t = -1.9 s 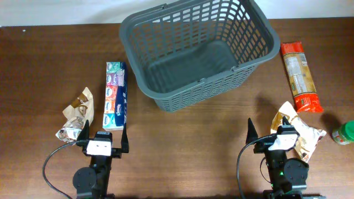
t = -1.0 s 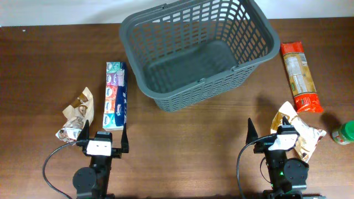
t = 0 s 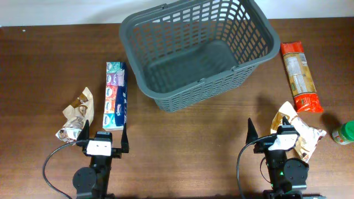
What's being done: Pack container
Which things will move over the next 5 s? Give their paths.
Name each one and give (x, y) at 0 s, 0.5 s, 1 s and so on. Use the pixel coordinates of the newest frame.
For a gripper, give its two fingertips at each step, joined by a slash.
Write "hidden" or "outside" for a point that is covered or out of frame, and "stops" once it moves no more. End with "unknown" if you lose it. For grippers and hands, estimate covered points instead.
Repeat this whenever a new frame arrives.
robot's left gripper: (93, 121)/(124, 124) (93, 121)/(124, 124) (97, 121)/(127, 125) (123, 123)/(148, 136) (109, 118)/(136, 126) (114, 117)/(140, 129) (111, 94)/(141, 113) (109, 55)/(139, 79) (117, 62)/(145, 78) (141, 96)/(169, 118) (150, 104)/(177, 128)
robot's right gripper: (251, 119)/(281, 118) (251, 119)/(281, 118) (251, 119)/(281, 118) (251, 119)/(281, 118) (255, 115)/(286, 113) (244, 119)/(272, 111) (252, 93)/(284, 84) (266, 75)/(303, 64) (270, 67)/(309, 60) (263, 30)/(300, 23) (255, 23)/(289, 16)

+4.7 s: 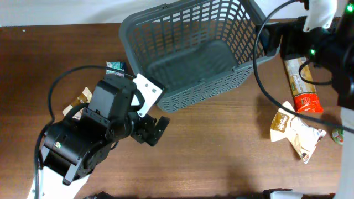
grey plastic basket: (199, 53) (199, 53) (199, 53) (199, 53) (199, 53) (199, 53) (199, 53) (200, 52) (201, 51) (203, 51) (206, 51)
robot's left gripper: (139, 98)/(168, 120) (155, 107)/(180, 131) (165, 124)/(166, 125) (162, 117)/(162, 117) (189, 119)/(189, 119) (187, 118)/(187, 118) (185, 115)/(185, 115) (185, 112)/(185, 112) (179, 105)/(179, 105) (161, 98)/(161, 98) (150, 91)/(150, 91)
robot's right gripper: (258, 28)/(294, 21) (254, 12)/(289, 3) (254, 3)/outside (270, 13)/(270, 13) (263, 14)/(263, 14) (251, 22)/(251, 22) (252, 39)/(252, 39) (252, 43)/(252, 43) (254, 49)/(254, 49) (256, 58)/(256, 58) (257, 64)/(257, 65)

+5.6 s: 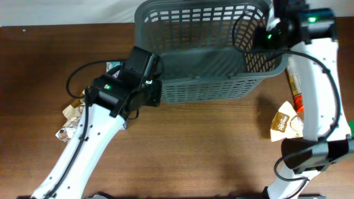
grey plastic basket: (210, 50) (210, 50) (210, 50) (210, 50) (209, 50) (202, 50) (196, 51) stops
robot's left gripper: (149, 90)/(149, 90) (118, 98)/(118, 98) (108, 97)/(108, 97) (108, 97)/(108, 97) (108, 97)/(108, 97) (108, 97)/(108, 97) (108, 97)/(108, 97) (106, 98)/(106, 98) (48, 106)/(49, 105) (8, 131)/(44, 108) (9, 131)/(44, 108)
robot's right gripper: (260, 46)/(260, 46) (316, 11)/(316, 11) (327, 23)/(327, 23) (297, 31)/(297, 31) (279, 26)/(279, 26) (276, 26)/(276, 26) (267, 27)/(267, 27) (288, 40)/(288, 40) (351, 49)/(353, 50) outside outside

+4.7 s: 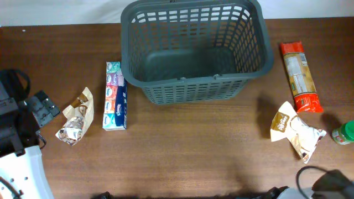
robot's right gripper: outside outside outside (350, 115)/outside outside (352, 117)/outside (349, 117)/outside (344, 121)/outside (347, 127)/outside (344, 125)/outside (339, 127)/(353, 152)

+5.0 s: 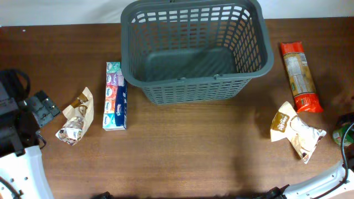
green-lidded jar: (345, 135) (345, 135) (345, 135) (345, 135) (345, 136) (347, 121) (353, 70) hidden hidden hidden hidden
robot's right gripper: (339, 127)/(353, 152) (340, 126)/outside (339, 127)/(353, 151) (339, 127)/(353, 151) (341, 131)/(350, 146) (337, 119)/(345, 135) outside (276, 12)/(295, 14) (218, 31)/(235, 30) (215, 48)/(231, 47) (211, 66)/(227, 64)

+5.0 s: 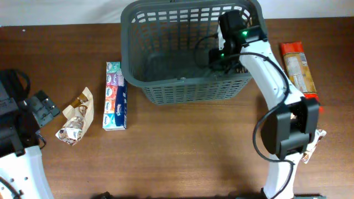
robot's right gripper: (211, 66)/(227, 64) (212, 71)/(227, 70) (212, 74)/(228, 73) (213, 80)/(228, 79) (212, 80)/(229, 79) (209, 80)/(232, 77) (216, 27)/(246, 24) (319, 3)/outside outside (325, 94)/(340, 127) (311, 117)/(306, 143)

